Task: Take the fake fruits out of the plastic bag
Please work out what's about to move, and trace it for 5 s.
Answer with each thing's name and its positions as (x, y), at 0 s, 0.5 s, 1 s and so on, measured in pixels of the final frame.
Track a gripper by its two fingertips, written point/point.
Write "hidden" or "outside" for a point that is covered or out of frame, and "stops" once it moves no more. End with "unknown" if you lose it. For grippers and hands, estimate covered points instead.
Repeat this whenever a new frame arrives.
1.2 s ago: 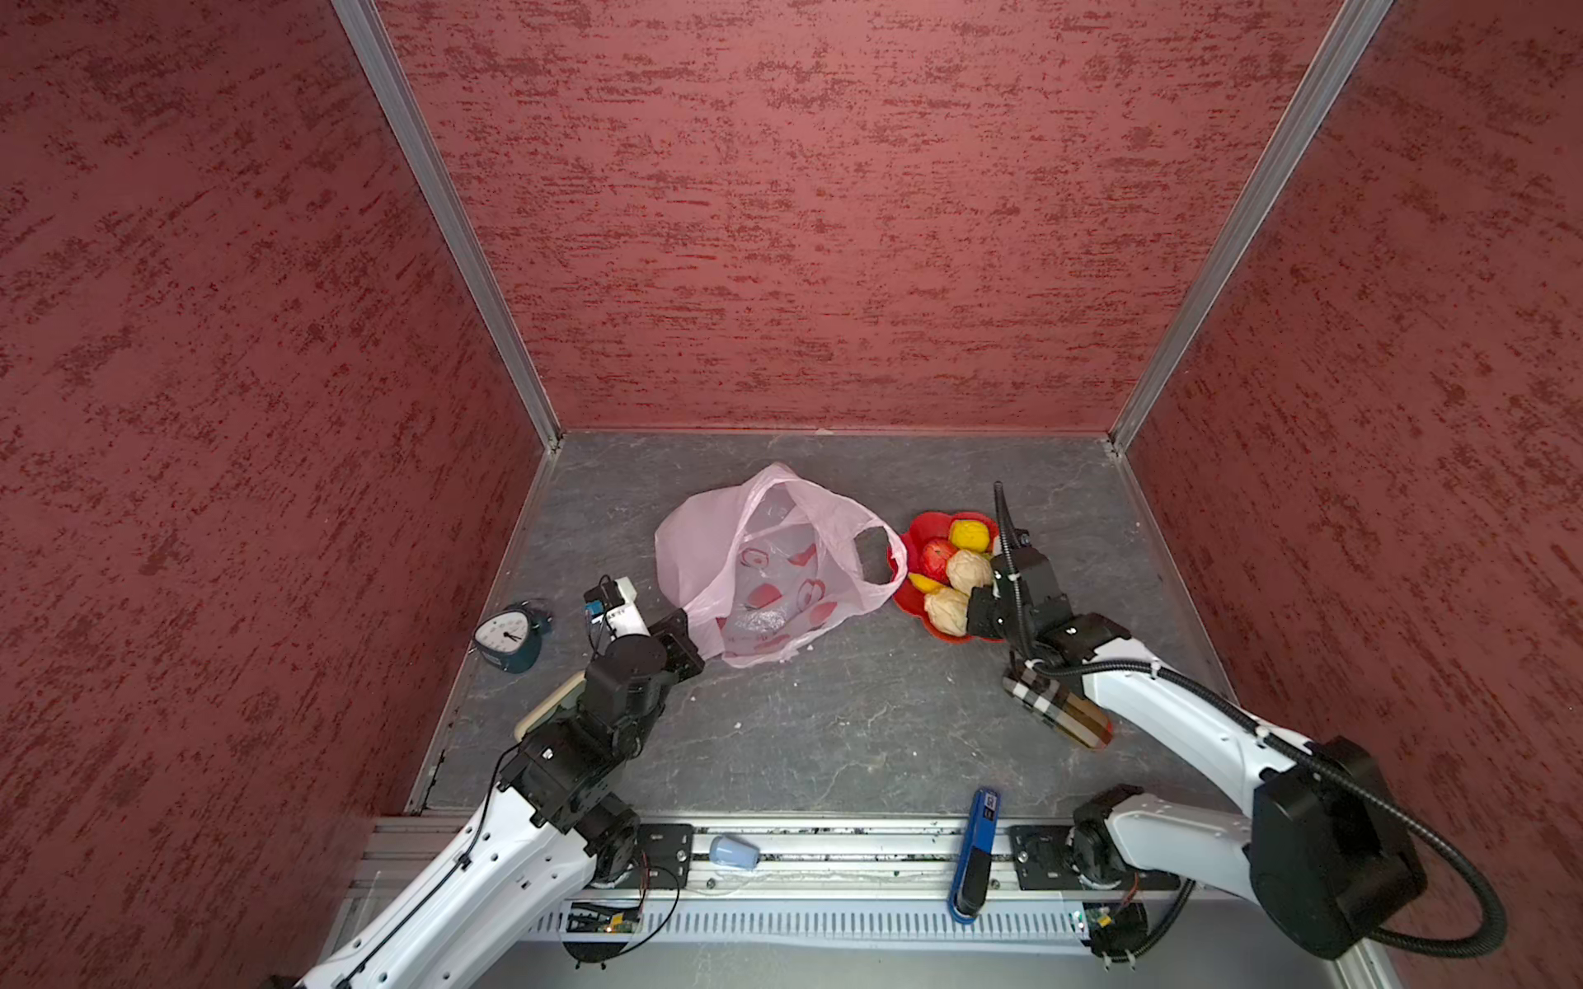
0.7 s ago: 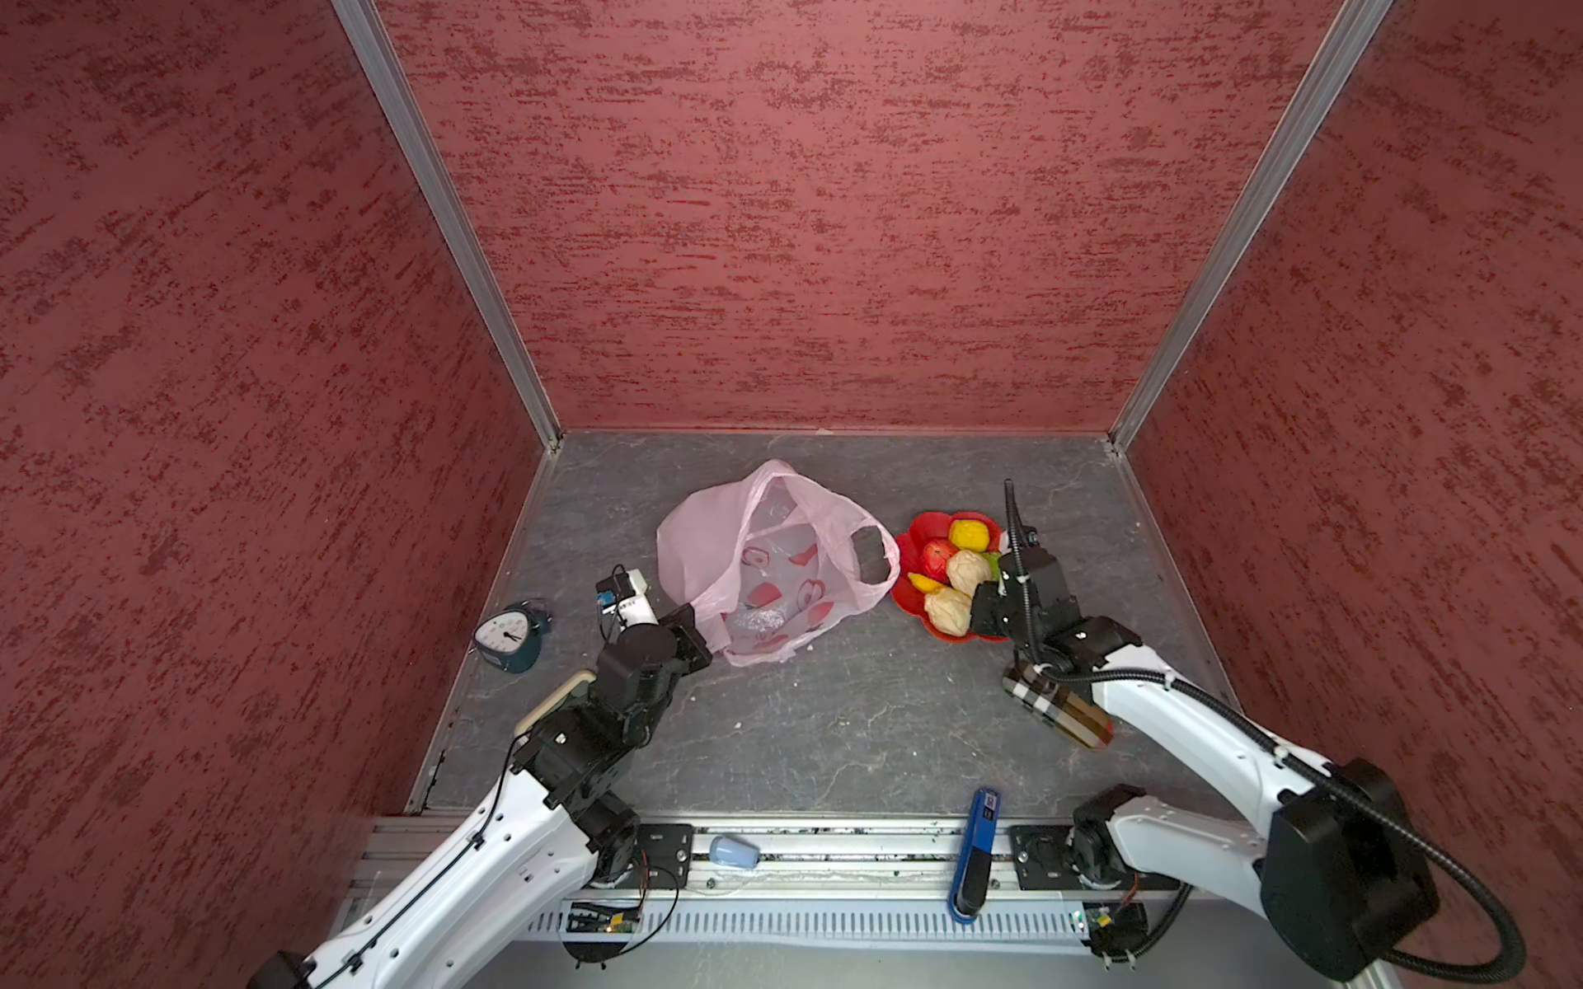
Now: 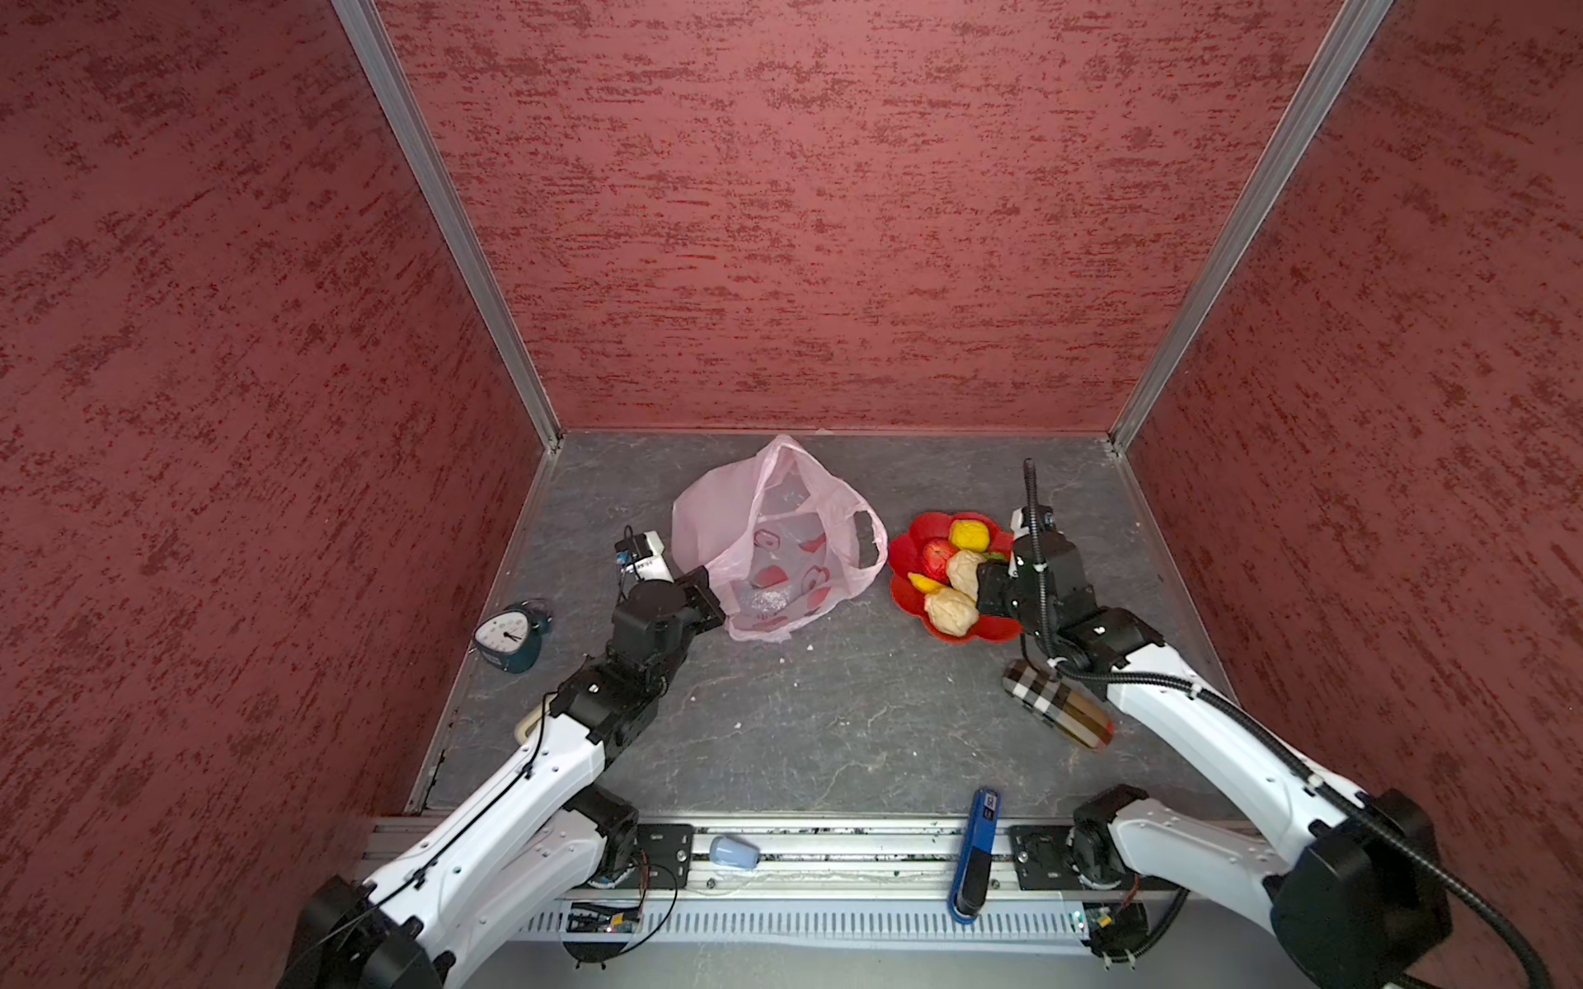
pink plastic bag: (777, 539) (799, 494) (828, 470) (846, 455) stops
red flower-shaped bowl of fake fruit: (965, 576) (965, 576) (965, 576) (965, 576) (965, 576) (965, 576) (965, 576) (965, 576) (963, 576) (951, 574) (918, 575)
robot's left gripper: (703, 570)/(705, 569) (744, 508)/(746, 507) (770, 470)/(777, 467) (734, 457)/(775, 443) (622, 491)/(682, 466) (576, 594)/(634, 557) stops
robot's right gripper: (978, 568)/(1001, 572) (985, 564)/(1010, 569) (991, 561)/(1017, 566) (989, 556)/(1019, 562) (982, 543)/(1043, 556) (1047, 533)/(1108, 558) (1092, 547)/(1121, 565) (1072, 565)/(1080, 569) (1047, 567)/(1056, 572) (1023, 568)/(1032, 572) (988, 560)/(997, 563)

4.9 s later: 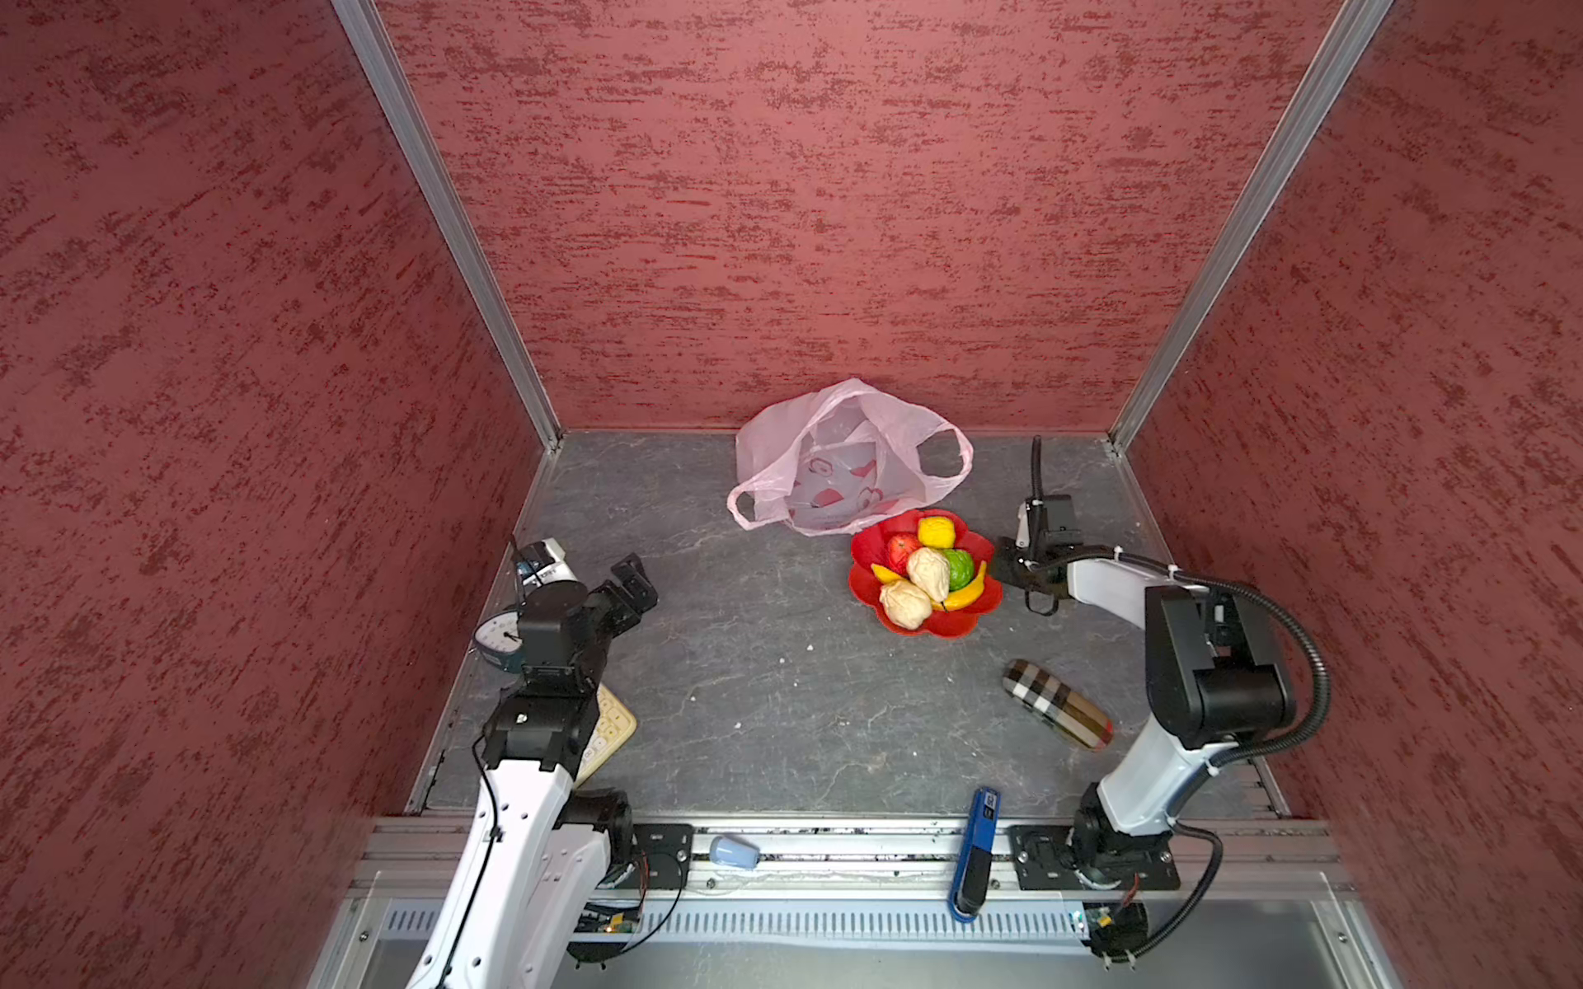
red flower-shaped bowl of fake fruit: (925, 574) (888, 579) (839, 588) stops
robot's left gripper: (578, 591)/(635, 558) (581, 586)/(637, 553) (594, 580)/(647, 548) (601, 570)/(656, 542) (591, 563)/(651, 544) (594, 560)/(653, 546) (603, 551)/(661, 540) stops
robot's right gripper: (994, 563)/(1003, 565) (957, 563)/(965, 565) (915, 584)/(924, 585) (963, 542)/(1013, 559) (1040, 547)/(1099, 566) (1050, 551)/(1111, 569) (1051, 541)/(1112, 560) (1052, 550)/(1113, 569) (1044, 556)/(1104, 571) (1041, 545)/(1101, 558) (1041, 545)/(1101, 558)

